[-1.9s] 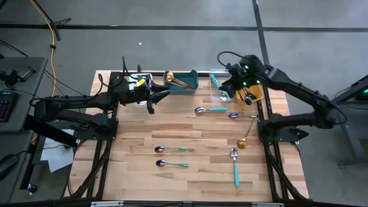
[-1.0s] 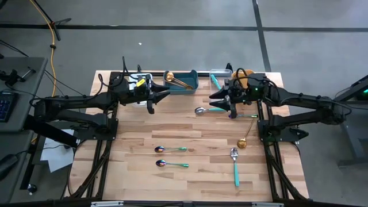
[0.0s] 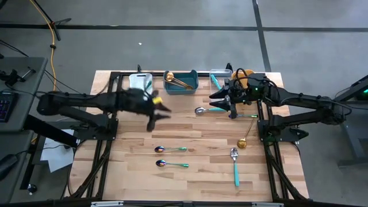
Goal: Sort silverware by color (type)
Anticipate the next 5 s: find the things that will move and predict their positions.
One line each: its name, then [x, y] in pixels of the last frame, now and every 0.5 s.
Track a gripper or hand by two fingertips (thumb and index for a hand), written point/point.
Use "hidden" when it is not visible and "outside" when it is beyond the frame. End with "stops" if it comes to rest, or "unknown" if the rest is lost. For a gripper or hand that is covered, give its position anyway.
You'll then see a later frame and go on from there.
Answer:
iridescent spoon: [170, 149] [170, 149] [170, 149] [170, 149] [170, 149] [170, 147] [170, 133] [167, 112] [164, 97] stops
robot's left gripper: [171, 111]/[171, 116] [169, 138]/[169, 142] [167, 147]/[167, 151] [167, 147]/[167, 151] [167, 146]/[167, 150] [167, 145]/[167, 147] [165, 139]/[165, 139] [165, 111]/[165, 111] [166, 95]/[166, 95] stops

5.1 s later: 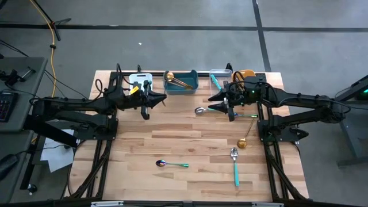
iridescent spoon: [164, 98] [164, 98] [164, 97] [151, 76] [143, 67] [141, 69] [139, 82] [139, 86] [141, 89] [147, 93] [147, 93]
robot's left gripper: [167, 96]/[167, 96] [167, 96]/[167, 96] [166, 96]/[166, 96] [154, 71]/[154, 71] [143, 70]/[143, 70] [139, 70]/[140, 70] [139, 84]/[139, 84] [137, 91]/[137, 91] [137, 90]/[138, 90] [142, 75]/[146, 76] [150, 77]/[151, 80]

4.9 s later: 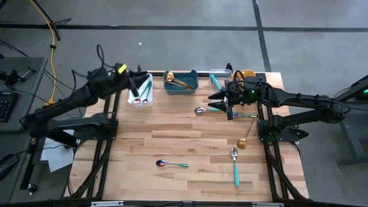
robot's left gripper: [148, 72]/[150, 74] [158, 87]/[159, 92] stops
robot's right gripper: [208, 104]/[208, 99] [208, 104]/[208, 99] [208, 105]/[208, 99] [208, 104]/[208, 99] [211, 109]/[212, 104] [210, 109]/[210, 103] [210, 109]/[210, 103] [210, 109]/[209, 102] [212, 111]/[212, 107] [242, 127]/[248, 127] [240, 135]/[245, 137]

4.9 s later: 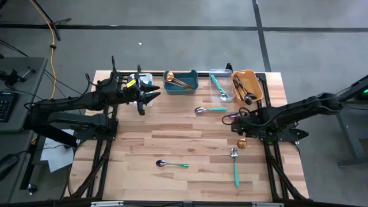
iridescent spoon: [243, 116] [243, 116] [243, 116] [243, 116] [243, 116] hidden hidden hidden [228, 117] stops
gold spoon: [246, 135] [246, 135] [246, 135] [244, 134] [245, 132] [231, 116] [217, 113] [202, 110] [193, 109] stops
robot's left gripper: [160, 88]/[161, 93] [160, 89]/[161, 93] [160, 89]/[161, 93] [160, 89]/[161, 93] [160, 89]/[161, 93] [160, 88]/[161, 93] [160, 88]/[161, 92] [160, 90]/[161, 94] [160, 90]/[161, 94] [160, 90]/[161, 94] [172, 99]/[172, 103]
robot's right gripper: [239, 135]/[245, 136] [241, 132]/[247, 134] [243, 133]/[249, 135] [244, 133]/[245, 133] [244, 131]/[244, 132] [228, 114]/[228, 114] [201, 110]/[201, 110] [191, 106]/[191, 106] stops

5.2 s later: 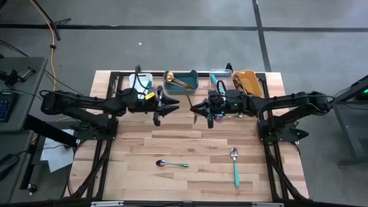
gold spoon: [192, 109] [192, 109] [192, 109] [174, 100] [163, 101] [166, 86] [173, 73] [177, 75] [179, 81] [180, 84] [180, 85]
small black camera: hidden hidden hidden hidden hidden hidden [165, 194] [172, 195] [178, 196] [179, 197] [172, 198]
human hand: outside outside outside outside outside outside [165, 206]/[158, 201] [168, 206]/[164, 200] [171, 206]/[168, 199] [171, 206]/[168, 197] [169, 205]/[167, 195]
robot's left gripper: [179, 102]/[179, 106] [192, 100]/[192, 105] [192, 103]/[192, 104] [176, 94]/[176, 95] [162, 96]/[162, 97] [163, 89]/[163, 90] [178, 63]/[179, 64] [185, 74]/[185, 75] [185, 80]/[185, 81] [186, 81]/[185, 83] [183, 75]/[183, 79]
robot's right gripper: [191, 109]/[191, 109] [191, 110]/[191, 110] [191, 111]/[191, 110] [199, 106]/[199, 102] [204, 104]/[204, 101] stops

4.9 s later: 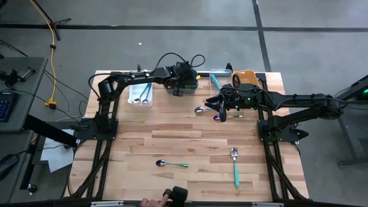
iridescent spoon: [171, 164] [171, 164] [171, 164] [171, 164] [171, 164] [171, 164] [171, 164] [171, 164] [171, 164] [171, 163] [168, 142]
small black camera: [177, 197] [151, 204] hidden hidden hidden hidden hidden hidden hidden hidden hidden
robot's left gripper: [184, 78]/[184, 81] [178, 68]/[180, 72] [167, 89]/[168, 94] [166, 102]/[166, 108] [166, 102]/[166, 107] [166, 102]/[166, 108] [171, 128]/[170, 133] [170, 156]/[169, 162] [169, 162]/[168, 167] [167, 160]/[167, 163] [164, 147]/[164, 147]

